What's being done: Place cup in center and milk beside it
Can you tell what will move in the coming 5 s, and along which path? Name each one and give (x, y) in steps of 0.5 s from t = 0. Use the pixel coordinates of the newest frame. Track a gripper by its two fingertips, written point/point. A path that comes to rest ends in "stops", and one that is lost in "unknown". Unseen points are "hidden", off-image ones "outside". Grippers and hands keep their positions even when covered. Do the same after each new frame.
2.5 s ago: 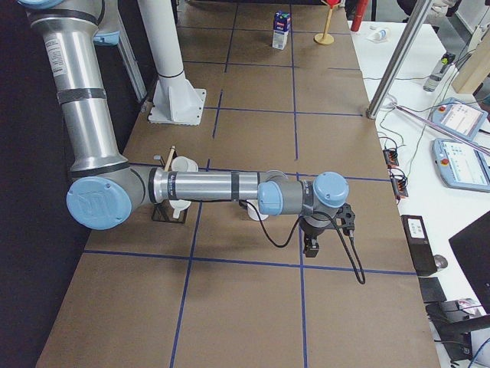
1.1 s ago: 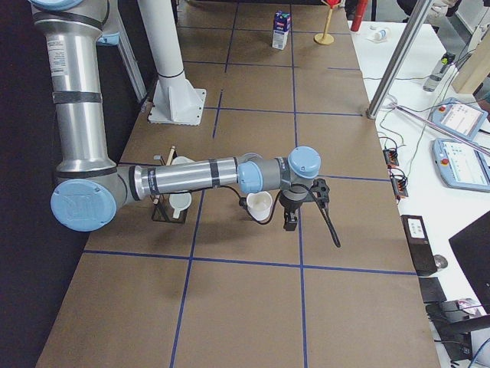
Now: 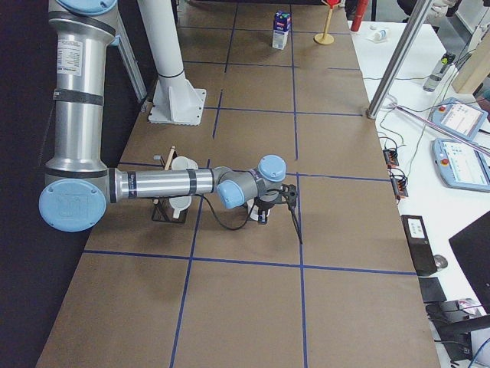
white cup with dark handle: (259, 206) (268, 170) (277, 134) (280, 108) stops
robot's left gripper: outside outside outside outside outside outside outside/(287, 4) (292, 8)/(288, 14) (288, 15)/(284, 21) (284, 18)/(280, 24) (283, 22)/(281, 25)
robot's right gripper: (261, 207)/(261, 222) (264, 204)/(264, 206) (281, 141)/(281, 142) (279, 110)/(279, 111) (279, 104)/(279, 105) (278, 102)/(277, 107) (291, 98)/(288, 113) (296, 121)/(295, 138) (297, 126)/(296, 144) stops

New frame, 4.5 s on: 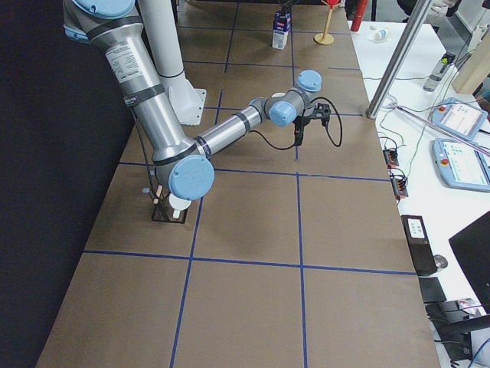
blue and white milk carton: (281, 30) (286, 33) (288, 44) (283, 70) (284, 79) (285, 85) stops
robot's left gripper: (284, 18)/(280, 24) (284, 22)/(282, 25) (290, 38)/(290, 41) (287, 64)/(287, 67) (286, 73)/(287, 77) (288, 69)/(288, 77) (301, 37)/(301, 44) (304, 8)/(301, 15) outside outside outside
robot's right gripper: (297, 128)/(296, 145) (297, 128)/(297, 145) (300, 134)/(300, 152) (303, 140)/(303, 158) (304, 140)/(303, 158) (304, 141)/(304, 159) (315, 156)/(316, 176) (320, 193)/(324, 217) (316, 224)/(323, 251) (313, 229)/(322, 256) (314, 227)/(322, 254)

